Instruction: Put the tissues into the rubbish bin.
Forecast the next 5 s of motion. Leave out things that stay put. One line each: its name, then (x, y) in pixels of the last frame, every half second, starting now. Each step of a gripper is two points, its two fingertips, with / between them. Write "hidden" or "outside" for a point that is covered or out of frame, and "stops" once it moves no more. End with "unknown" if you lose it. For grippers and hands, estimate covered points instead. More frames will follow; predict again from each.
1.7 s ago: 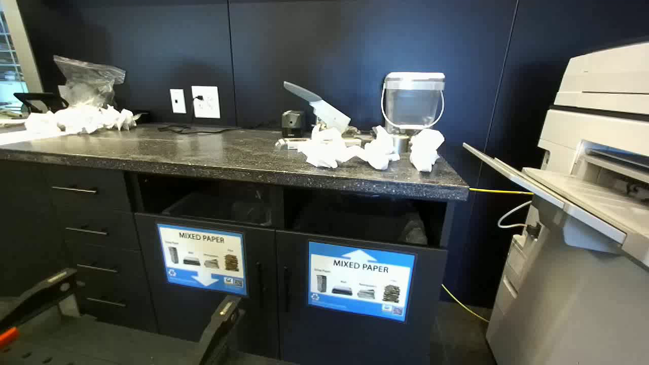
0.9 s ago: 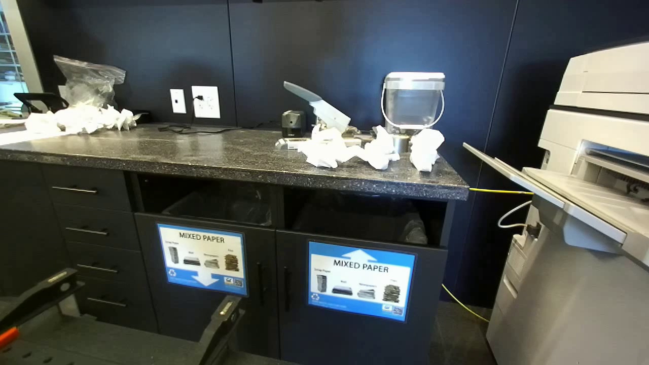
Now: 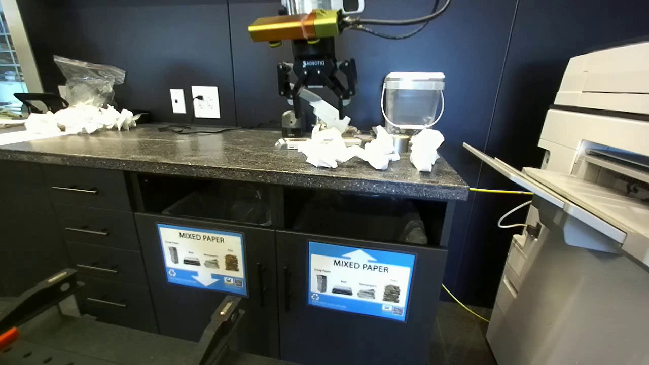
gripper: (342, 117)/(302, 117) (363, 137)/(327, 134) (362, 133)/(330, 128) (356, 143)/(325, 136) (345, 148)/(314, 141) (339, 158)/(308, 151) (335, 164)/(305, 158) (334, 165)/(303, 161) (334, 166)/(303, 162) (332, 166)/(315, 165) (323, 166)/(318, 165)

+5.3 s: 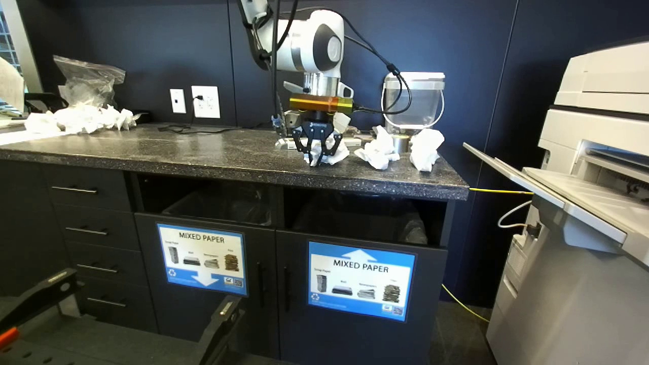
crumpled white tissue: (322, 153) (315, 155) (305, 163) (294, 180) (291, 197) (306, 205) (321, 213) (335, 217) (347, 214) hidden hidden
gripper: (320, 167)/(313, 167) (316, 171)/(309, 171) (303, 179)/(295, 179) (289, 198)/(281, 197) (283, 215)/(276, 215) (294, 233)/(287, 232) (314, 232)/(308, 232) (324, 233)/(319, 233) (337, 228)/(332, 227) (346, 227)/(337, 226) (352, 227)/(327, 223)

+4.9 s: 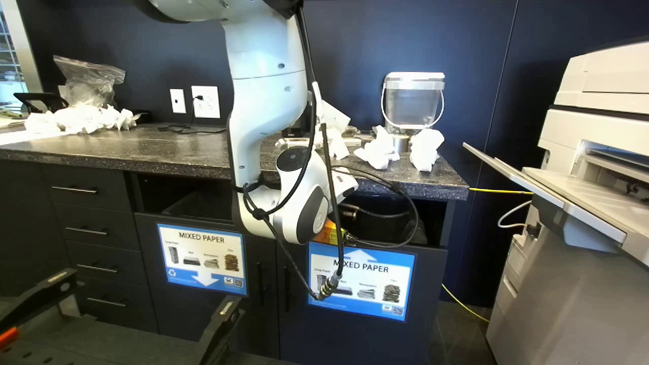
gripper: (351, 227)/(329, 223) (347, 226)/(319, 222) (342, 218)/(311, 216) (345, 180)/(310, 180) (361, 121)/(327, 125) (352, 116)/(324, 122) (346, 120)/(324, 129) (336, 127)/(319, 138) (330, 132)/(316, 145) (328, 138)/(317, 149) (326, 144)/(323, 148)

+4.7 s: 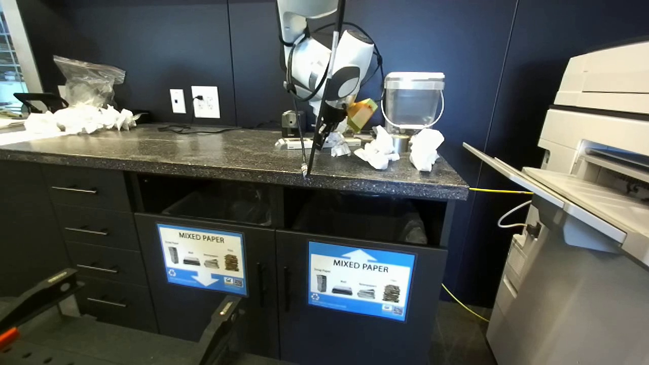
crumpled white tissue: (333, 143) (331, 146) (326, 148) (314, 146) (305, 145) (299, 145) (296, 148) (292, 158) (284, 176) (294, 195) (306, 214)
gripper: (326, 141)/(319, 149) (329, 149)/(327, 151) (324, 153)/(322, 154) (313, 156)/(310, 156) (317, 154)/(314, 155) (310, 155)/(307, 156) (305, 156)/(301, 156) (302, 166)/(298, 166) (297, 183)/(293, 183) (294, 205)/(290, 204) (302, 225)/(298, 224)

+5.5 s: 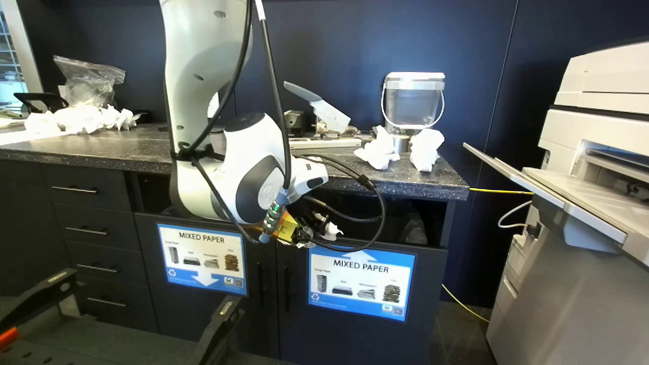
crumpled white tissue: (317, 231) (329, 229) (341, 226) (345, 226) (347, 226) (348, 227) hidden hidden hidden hidden hidden
gripper: (317, 234)/(314, 233) (331, 231)/(328, 230) (343, 227)/(340, 225) (346, 226)/(343, 225) (350, 228)/(340, 223) (354, 228)/(331, 217) (352, 221)/(327, 210) (349, 220)/(323, 211) (340, 229)/(311, 222) (345, 203)/(312, 202) (360, 148)/(324, 151)

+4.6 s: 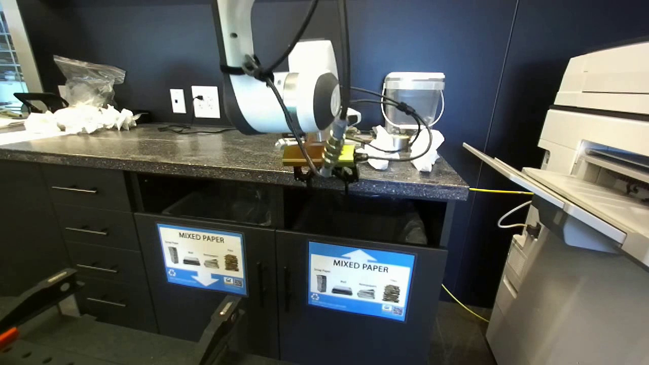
crumpled white tissue: (378, 150) (378, 150) (378, 150) (378, 150) (378, 151) (378, 152) (377, 153) (376, 152) (375, 152) (364, 153) (350, 157)
gripper: (346, 194)/(312, 194) (367, 136)/(330, 140) (395, 118)/(359, 124) (391, 139)/(358, 141) (398, 146)/(365, 149) (398, 155)/(366, 156) (397, 157)/(366, 158) (389, 160)/(370, 161) (379, 162)/(374, 162) (368, 163)/(362, 163) (355, 167)/(349, 168)

